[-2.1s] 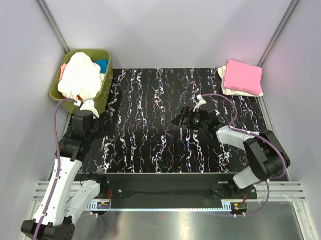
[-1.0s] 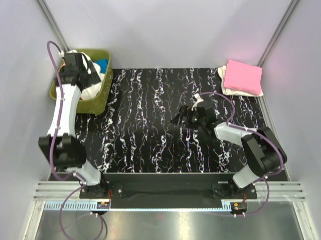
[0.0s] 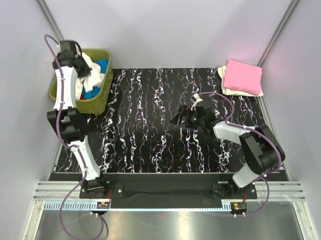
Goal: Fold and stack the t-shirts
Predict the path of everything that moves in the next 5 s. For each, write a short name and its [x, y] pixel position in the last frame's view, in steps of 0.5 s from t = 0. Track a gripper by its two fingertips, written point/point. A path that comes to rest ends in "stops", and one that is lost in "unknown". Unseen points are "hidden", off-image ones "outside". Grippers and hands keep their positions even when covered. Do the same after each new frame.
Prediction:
white t-shirt with robot arm print: [84, 74] [106, 77] [120, 114] [120, 115] [120, 115] [126, 114] [152, 112] [165, 119] stops
robot's left gripper: [89, 73]/[89, 73] [105, 39]/[122, 40] [129, 111]/[146, 112] [99, 126]/[118, 123] [94, 130]/[113, 126] [93, 130]/[111, 126] [90, 121]/[109, 115] [108, 127]/[124, 122] [123, 122]/[133, 118] [122, 116]/[130, 113] [124, 117]/[132, 114]
robot's right gripper: [171, 122]/[182, 124] [185, 115]/[198, 118] [182, 115]/[195, 119] [153, 135]/[168, 134] [148, 134]/[160, 132] [157, 132]/[157, 132] [215, 118]/[215, 118] [219, 126]/[219, 126] [219, 127]/[219, 127] [213, 127]/[213, 127] [212, 128]/[212, 128]

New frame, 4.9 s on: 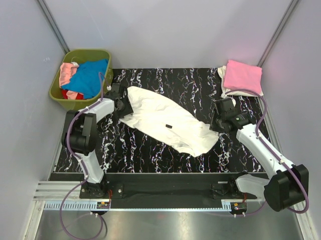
white t-shirt with robot arm print: [167, 121] [167, 121] [164, 123] [172, 126] [172, 129] [172, 130] [172, 130] [170, 129] stops
robot's left gripper: [123, 117]/[131, 113] [128, 115]/[128, 115] [121, 94]/[121, 94] [109, 94]/[109, 94] [123, 101]/[123, 101] [123, 108]/[131, 107] [133, 130]/[138, 129] [114, 129]/[117, 128] [120, 124]/[123, 122] [121, 123]/[125, 122] [127, 122]/[127, 122]
robot's right gripper: [212, 128]/[212, 128] [212, 130]/[212, 130] [214, 123]/[214, 123] [229, 111]/[229, 111] [223, 113]/[223, 113] [225, 112]/[225, 112] [222, 114]/[222, 114] stops

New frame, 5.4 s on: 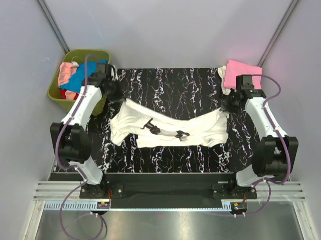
white t-shirt with robot arm print: [169, 127] [172, 106] [173, 108] [168, 112] [161, 111] [159, 110] [158, 109] [171, 113] stops
robot's left gripper: [125, 100]/[125, 100] [105, 69]/[105, 69] [48, 80]/[48, 80] [94, 53]/[95, 53] [106, 82]/[119, 76] [110, 115]/[125, 109] [116, 131]/[129, 125] [117, 130]/[131, 124] [105, 145]/[117, 136] [108, 147]/[115, 140] [111, 139]/[111, 139]
robot's right gripper: [221, 110]/[221, 110] [239, 80]/[239, 80] [300, 70]/[300, 70] [226, 20]/[226, 20] [209, 66]/[221, 73] [190, 88]/[201, 94] [196, 112]/[207, 120] [214, 119]/[224, 130] [199, 114]/[212, 122] [201, 129]/[214, 137] [201, 154]/[215, 162]

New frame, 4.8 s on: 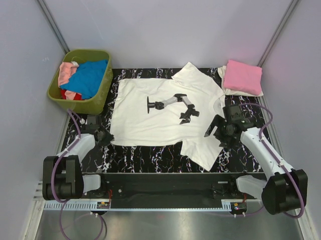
robot's left gripper: [110, 141]/[112, 139] [111, 139]/[111, 139] [111, 139]/[111, 139] [110, 139]/[110, 138] [111, 140]/[111, 140] [113, 137]/[113, 136] [113, 128]/[113, 128] [113, 122]/[114, 122] [113, 121]/[114, 121] [112, 119]/[112, 119] [108, 115]/[113, 113]
robot's right gripper: [205, 136]/[219, 145] [203, 167]/[215, 173] [206, 168]/[206, 168] [210, 154]/[210, 154] [219, 159]/[219, 159] [212, 144]/[212, 144] [213, 117]/[213, 117] [211, 104]/[211, 104] [210, 104]/[210, 104] [212, 104]/[212, 104] [206, 96]/[216, 99]

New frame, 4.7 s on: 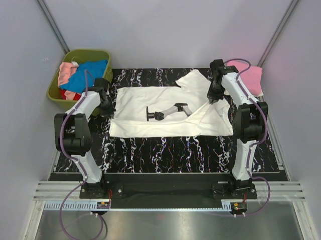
robot's left gripper: [111, 118]/[112, 118] [102, 113]/[108, 111] [111, 128]/[117, 126] [96, 126]/[104, 124] [93, 127]/[101, 124] [93, 127]/[101, 125] [93, 128]/[104, 125] [104, 129]/[116, 126] [111, 135]/[122, 131] [112, 137]/[120, 132] [111, 138]/[119, 134]
robot's right gripper: [212, 103]/[212, 103] [209, 95]/[220, 98] [201, 116]/[207, 120] [198, 118]/[202, 121] [197, 119]/[198, 120] [196, 114]/[196, 114] [184, 97]/[191, 100] [219, 113]/[227, 120] [225, 129]/[230, 136] [229, 131]/[229, 131] [230, 130]/[230, 130]

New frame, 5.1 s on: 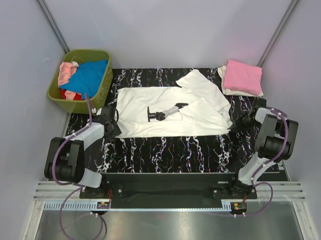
white t-shirt with robot arm print: [174, 109] [177, 109] [179, 119] [182, 124] stops
robot's left gripper: [111, 137]/[117, 134] [112, 131]/[113, 131] [111, 142]/[112, 141] [94, 128]/[112, 120] [88, 131]/[107, 125] [86, 132]/[105, 125] [84, 132]/[103, 125] [83, 132]/[102, 124] stops
robot's right gripper: [229, 130]/[229, 130] [236, 130]/[236, 130] [241, 138]/[241, 138] [236, 112]/[246, 126] [202, 72]/[215, 78] [199, 73]/[211, 77] [192, 76]/[200, 80] [196, 80]/[196, 80] [199, 77]/[199, 77] [191, 73]/[203, 77] [187, 86]/[198, 86]

